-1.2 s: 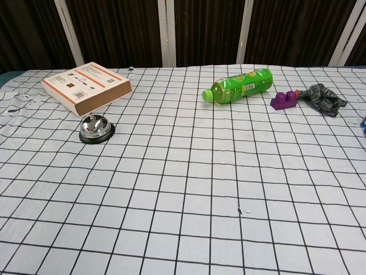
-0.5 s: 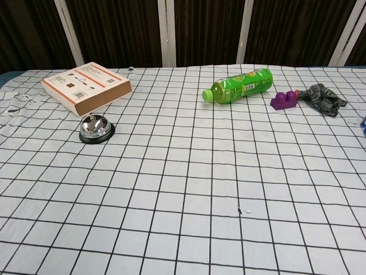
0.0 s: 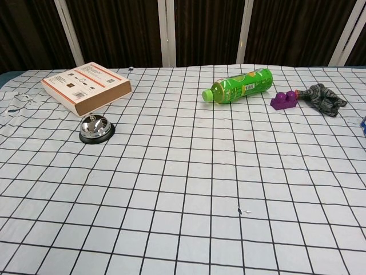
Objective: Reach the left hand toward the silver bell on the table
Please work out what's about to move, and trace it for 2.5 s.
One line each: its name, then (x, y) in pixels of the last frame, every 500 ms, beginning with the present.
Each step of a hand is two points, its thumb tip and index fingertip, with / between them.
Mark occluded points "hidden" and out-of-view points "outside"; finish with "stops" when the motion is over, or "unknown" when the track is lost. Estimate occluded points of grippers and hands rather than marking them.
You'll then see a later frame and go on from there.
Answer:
left robot hand: outside outside (62, 108)/(89, 82) (90, 125)/(113, 101) (97, 133)/(119, 111) (73, 92)/(99, 60)

